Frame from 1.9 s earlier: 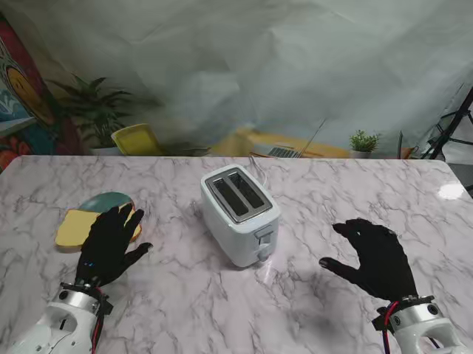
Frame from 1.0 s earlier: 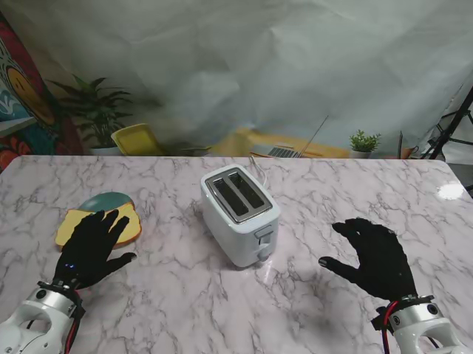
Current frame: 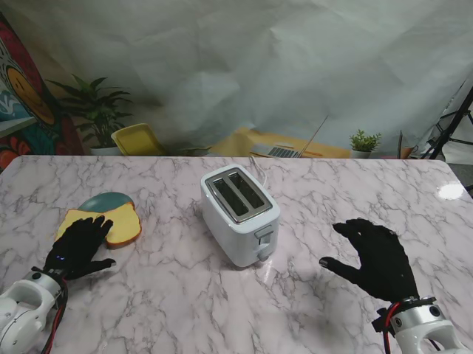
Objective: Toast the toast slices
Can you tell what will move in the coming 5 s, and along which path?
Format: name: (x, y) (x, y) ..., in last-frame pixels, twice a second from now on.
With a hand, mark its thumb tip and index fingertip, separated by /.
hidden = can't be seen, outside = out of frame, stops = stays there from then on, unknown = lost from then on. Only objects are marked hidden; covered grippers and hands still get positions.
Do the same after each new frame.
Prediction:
toast slice with orange crust: (118, 225) (118, 225) (118, 225) (120, 224) (123, 222) (122, 221) (119, 218) (113, 208) (116, 187) (160, 175) (206, 176)
left black-gloved robot hand: (114, 263)/(112, 222) (127, 256)/(125, 218) (122, 257)/(124, 219) (119, 250)/(127, 220) (120, 241)/(130, 221) (120, 235)/(128, 221) (117, 223)/(123, 214) (109, 207)/(113, 197) (110, 184)/(112, 172) (150, 169)/(153, 157) (197, 170)/(201, 157)
right black-gloved robot hand: (321, 261)/(334, 226) (322, 260)/(336, 226) (323, 259)/(336, 226) (322, 258)/(336, 226) (322, 256)/(335, 225) (322, 255)/(335, 224) (322, 255)/(335, 224) (323, 255)/(336, 223) (315, 257)/(327, 225) (287, 246)/(297, 202) (255, 217)/(257, 169)

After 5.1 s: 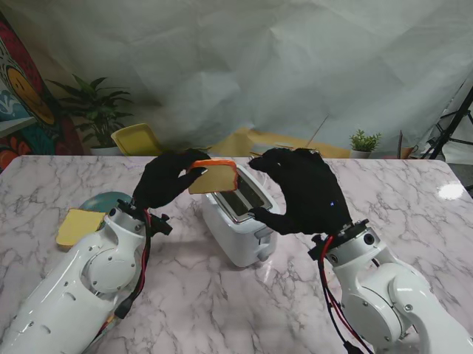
toast slice with orange crust: (213, 177) (242, 185) (255, 189) (259, 195) (261, 197) (265, 197) (266, 188) (262, 182) (254, 178) (251, 174) (248, 172)
left black-gloved robot hand: (205, 170)/(209, 157) (234, 177)/(242, 166) (249, 181)/(257, 169) (252, 188)/(262, 176) (253, 186)/(264, 175) (251, 189)/(258, 165) (220, 194)/(225, 158) (197, 206)/(202, 167) (186, 220)/(192, 181) (187, 215)/(197, 176) (188, 210)/(201, 172)
right black-gloved robot hand: (250, 212)/(250, 163) (240, 208)/(244, 161) (250, 200)/(256, 165) (254, 195)/(260, 168) (260, 192)/(262, 167) (266, 187)/(267, 164) (268, 177)/(270, 157) (263, 170)/(266, 151) (254, 165)/(257, 147) (250, 161)/(254, 144) (247, 158)/(251, 142)

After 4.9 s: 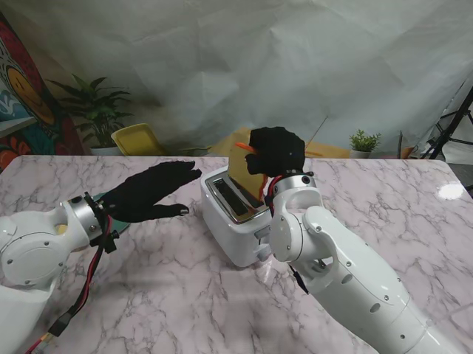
toast slice with orange crust: (248, 171) (247, 175) (248, 179) (250, 178) (252, 179) (249, 186) (246, 192) (245, 193) (244, 196) stops
right black-gloved robot hand: (248, 158)/(251, 142) (246, 162)/(250, 146) (246, 165)/(250, 149) (249, 164)/(253, 148) (251, 164)/(255, 148) (247, 172)/(250, 157) (243, 180)/(247, 164) (242, 183)/(246, 167) (240, 187)/(245, 171) (236, 193)/(241, 176) (236, 192)/(245, 173)

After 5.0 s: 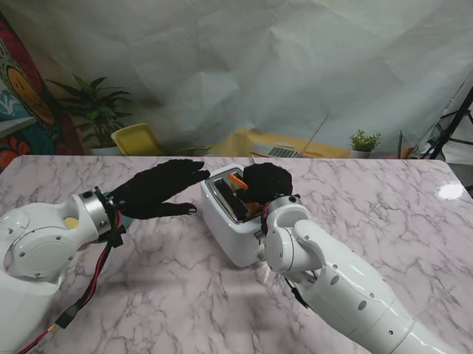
left black-gloved robot hand: (196, 210)/(209, 173) (196, 208)/(210, 172) (196, 205)/(210, 169) (196, 198)/(208, 162) (137, 213)/(136, 170) (97, 237)/(89, 192) (71, 268)/(67, 223) (55, 273)/(60, 231) (62, 261)/(72, 225) (66, 256)/(79, 224) (66, 253)/(82, 225)
right black-gloved robot hand: (236, 192)/(245, 173) (238, 192)/(248, 168) (243, 190)/(254, 161) (257, 184)/(271, 145) (274, 229)/(280, 180) (266, 258)/(267, 207) (261, 271)/(261, 220) (257, 274)/(258, 225) (255, 274)/(257, 227) (255, 273)/(258, 227) (257, 270)/(261, 227)

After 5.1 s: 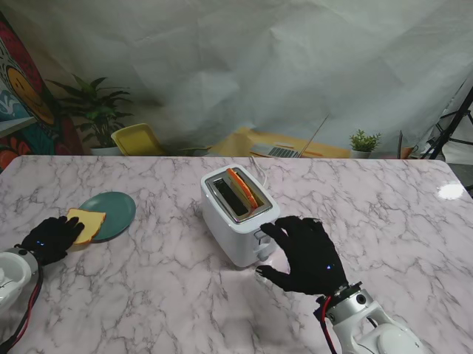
toast slice with orange crust: (81, 226) (83, 224) (86, 225) (90, 193) (129, 160) (176, 163) (200, 176) (214, 179) (221, 187) (224, 191) (226, 192)
left black-gloved robot hand: (67, 252)/(83, 225) (73, 239)/(86, 226) (78, 226)/(86, 217) (83, 190)/(95, 178) (110, 153)/(126, 147) (157, 150)/(175, 146) (185, 159)/(202, 158) (199, 162)/(216, 162) (208, 169)/(225, 170) (213, 171)/(228, 174) (218, 172)/(233, 175)
right black-gloved robot hand: (257, 270)/(262, 226) (260, 266)/(266, 226) (262, 264)/(267, 224) (265, 260)/(271, 218) (271, 263)/(277, 220) (271, 273)/(275, 226) (271, 280)/(274, 232) (274, 281)/(278, 232) (276, 283)/(278, 233) (271, 294)/(267, 235) (270, 299)/(263, 236)

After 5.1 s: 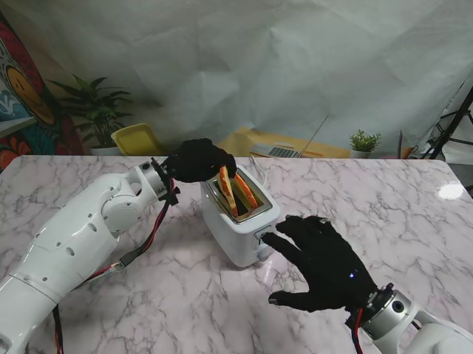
toast slice with orange crust: (242, 193) (243, 193) (246, 193) (248, 193) (249, 192) (249, 187) stops
left black-gloved robot hand: (219, 172)/(234, 175) (221, 172)/(235, 174) (222, 174)/(235, 177) (222, 178)/(235, 181) (225, 182)/(238, 183) (224, 188)/(242, 173) (214, 194)/(233, 157) (193, 214)/(208, 173) (196, 223)/(207, 184) (201, 227)/(212, 188) (200, 229)/(212, 191)
right black-gloved robot hand: (270, 299)/(263, 236) (270, 299)/(264, 236) (270, 298)/(265, 235) (270, 297)/(265, 235) (270, 297)/(265, 235) (270, 297)/(265, 235) (267, 296)/(263, 235) (263, 296)/(260, 235) (261, 297)/(257, 237) (259, 298)/(255, 243) (253, 294)/(251, 245)

